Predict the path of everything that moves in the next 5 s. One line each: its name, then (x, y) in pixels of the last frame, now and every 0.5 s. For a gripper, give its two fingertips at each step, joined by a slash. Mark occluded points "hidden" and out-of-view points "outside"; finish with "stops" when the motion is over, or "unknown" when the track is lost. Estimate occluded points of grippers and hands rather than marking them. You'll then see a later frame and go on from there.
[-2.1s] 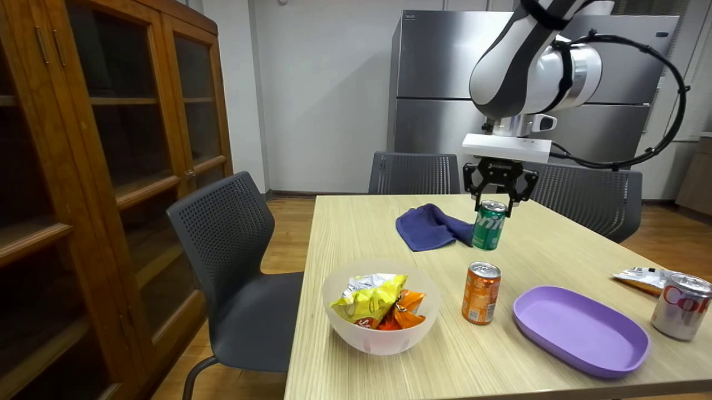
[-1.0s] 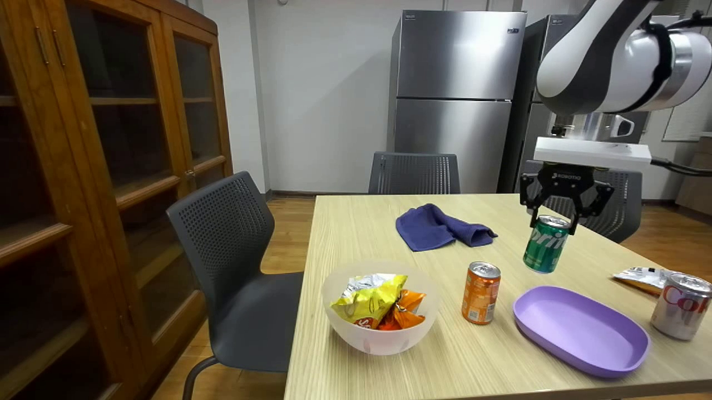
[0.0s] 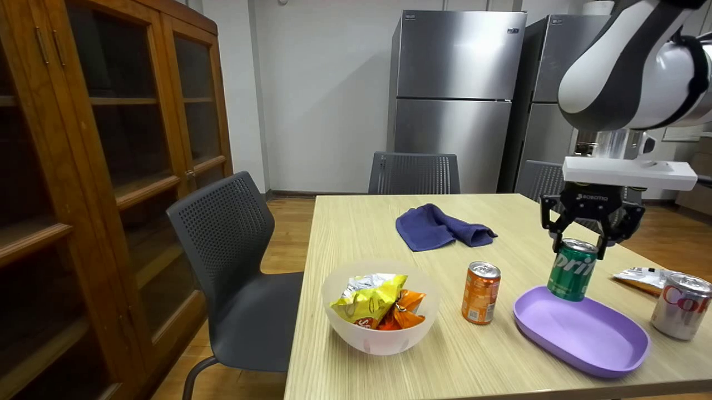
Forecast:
green Sprite can: (573, 270) (576, 281) (575, 289) stops
gripper: (596, 256)/(558, 251) (599, 266)/(561, 262) (598, 274)/(561, 270) (596, 275)/(559, 270) (601, 265)/(547, 258) (591, 247)/(539, 241) (576, 233)/(526, 228) (554, 227)/(506, 223) (537, 236)/(487, 233) (528, 245)/(478, 242) (526, 257)/(474, 254)

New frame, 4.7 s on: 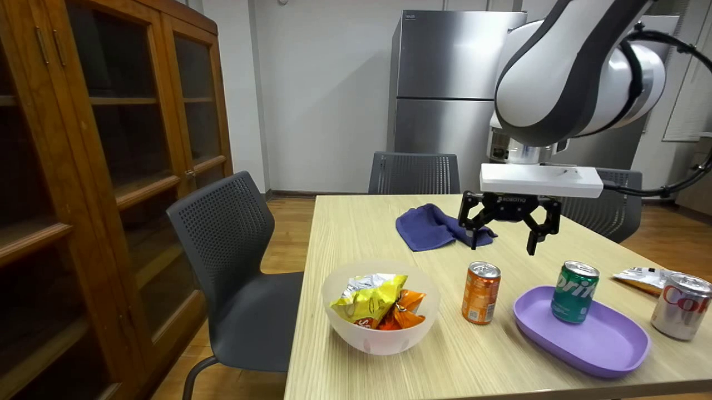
orange soda can: (481, 293) (481, 293) (481, 293) (481, 293) (480, 293) (478, 293) (474, 290) (478, 278) (498, 270) (520, 272) (539, 281)
gripper: (527, 251)/(475, 248) (526, 262)/(473, 259) (522, 269)/(470, 266) (504, 267)/(456, 265) (499, 272)/(451, 270) (497, 277)/(454, 276) (493, 279)/(460, 278) (495, 266)/(463, 264) (517, 256)/(483, 254) (543, 260)/(507, 257) (561, 269)/(524, 266)

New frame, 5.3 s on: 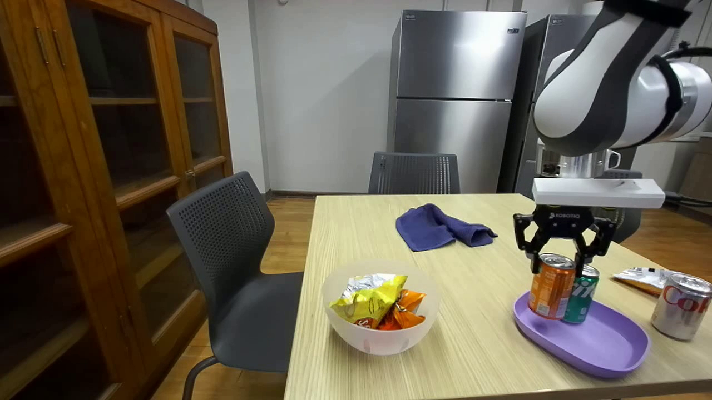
orange soda can: (552, 287) (555, 294) (558, 301) stops
gripper: (574, 274)/(536, 271) (581, 285)/(543, 283) (584, 284)/(539, 283) (586, 267)/(533, 268) (587, 239)/(534, 239) (612, 224)/(557, 221) (651, 226)/(589, 219) (658, 229)/(595, 221) (668, 236)/(604, 227) (703, 249)/(634, 236) outside/(652, 252)

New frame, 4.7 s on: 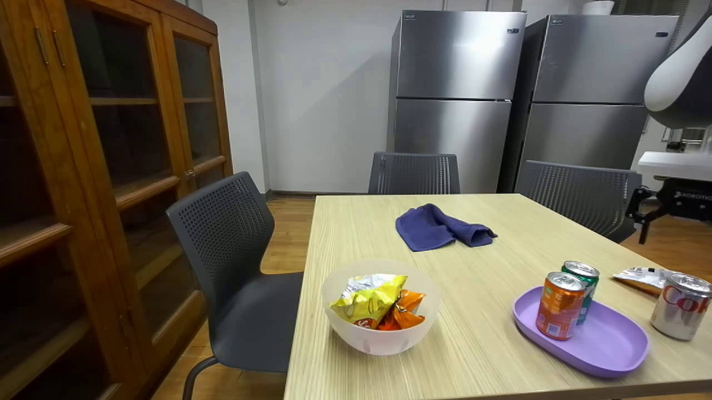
silver Diet Coke can: (681, 307) (681, 307) (681, 307) (681, 307) (684, 307) (691, 307) (699, 308) (702, 307) (690, 302) (664, 296) (649, 298)
gripper: outside/(645, 244) outside/(655, 261) outside/(656, 283) outside/(655, 289) outside/(661, 291) outside/(673, 293) outside/(681, 292) outside/(685, 291) outside/(673, 287) (695, 292)/(640, 280) (678, 292)/(626, 282)

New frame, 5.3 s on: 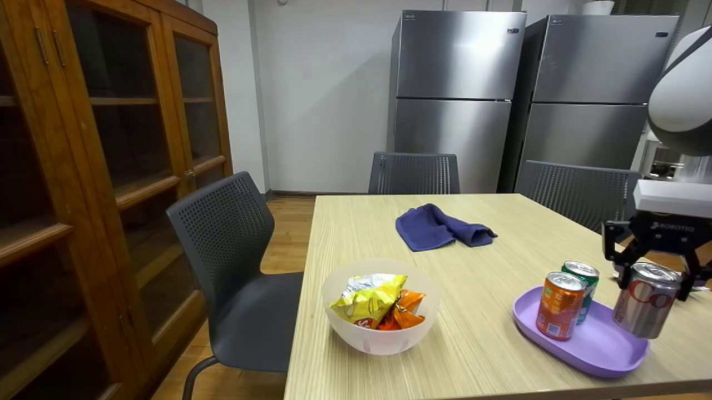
silver Diet Coke can: (646, 301) (637, 308) (626, 315) (616, 316) stops
gripper: (676, 296)/(624, 286) (666, 304)/(616, 295) (653, 311)/(606, 302) (642, 311)/(597, 303) (640, 312)/(595, 304) (652, 307)/(589, 295) (657, 287)/(590, 275) (673, 263)/(605, 250) (702, 243)/(634, 231) (710, 242)/(642, 232) (711, 245)/(643, 235)

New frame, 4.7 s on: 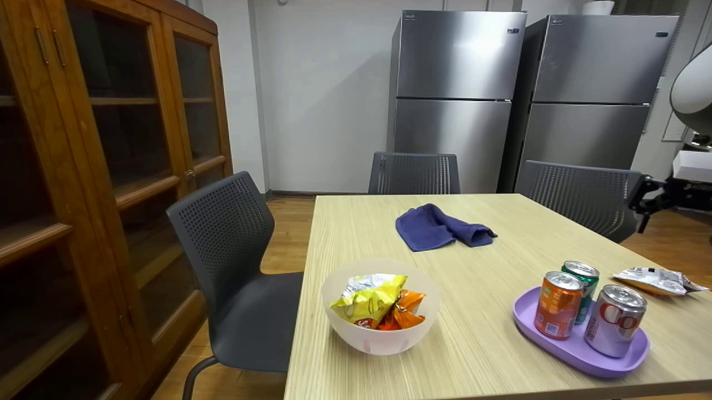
gripper: (710, 242)/(642, 232) outside/(646, 237) outside/(656, 240) outside/(657, 239) (706, 249)/(649, 241) (694, 254)/(643, 248) (683, 262)/(636, 257) (675, 269)/(631, 263) (675, 272)/(631, 267) (666, 276)/(636, 272) (653, 275)/(650, 274)

